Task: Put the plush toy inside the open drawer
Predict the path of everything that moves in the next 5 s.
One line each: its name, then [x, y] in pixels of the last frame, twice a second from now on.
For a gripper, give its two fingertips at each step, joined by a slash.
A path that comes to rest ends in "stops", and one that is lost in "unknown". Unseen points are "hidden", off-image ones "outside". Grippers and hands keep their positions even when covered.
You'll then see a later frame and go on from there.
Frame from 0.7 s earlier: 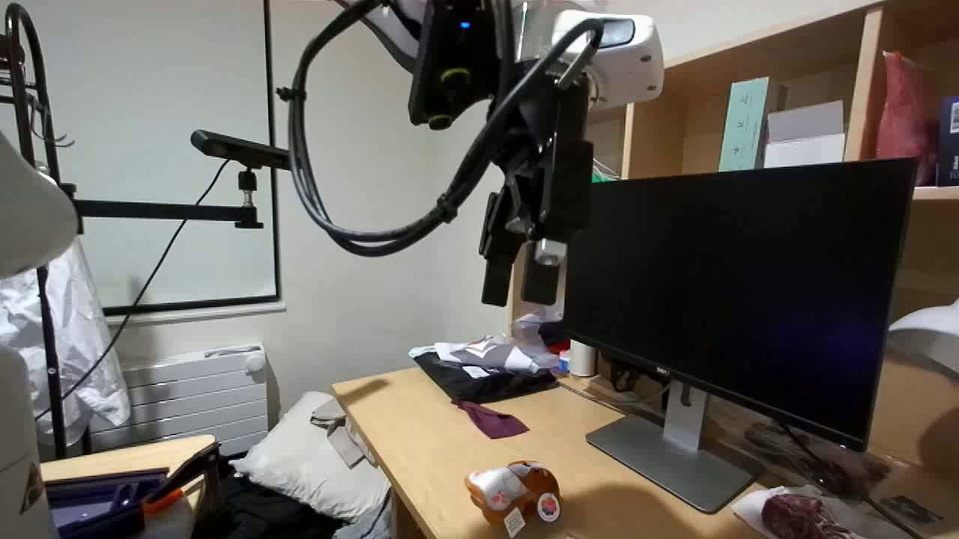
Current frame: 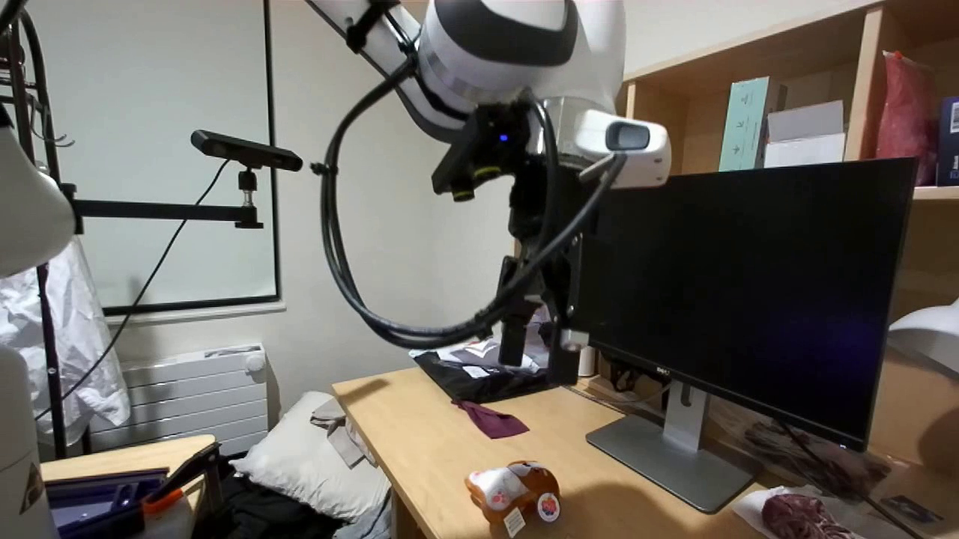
gripper: [559, 381]/[512, 366] [556, 513]/[503, 472] outside outside/[489, 535] [523, 497]/[471, 479] [506, 486]/[468, 463] [501, 491]/[464, 467] [511, 485]/[479, 458] [527, 489]/[494, 462] [532, 499]/[508, 478] [529, 494]/[521, 487]

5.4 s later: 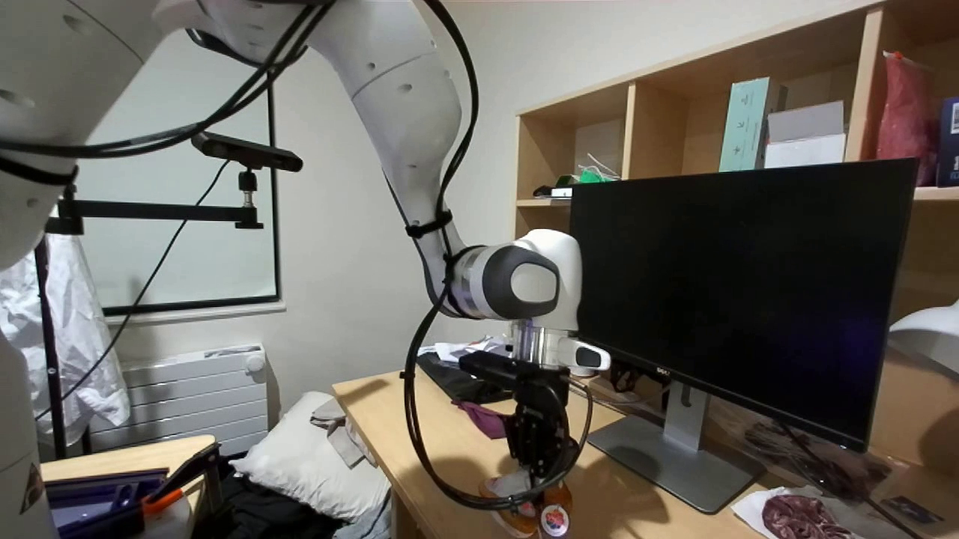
gripper: [534, 502]/[529, 498] outside outside outside outside outside outside outside outside outside outside/[456, 538]

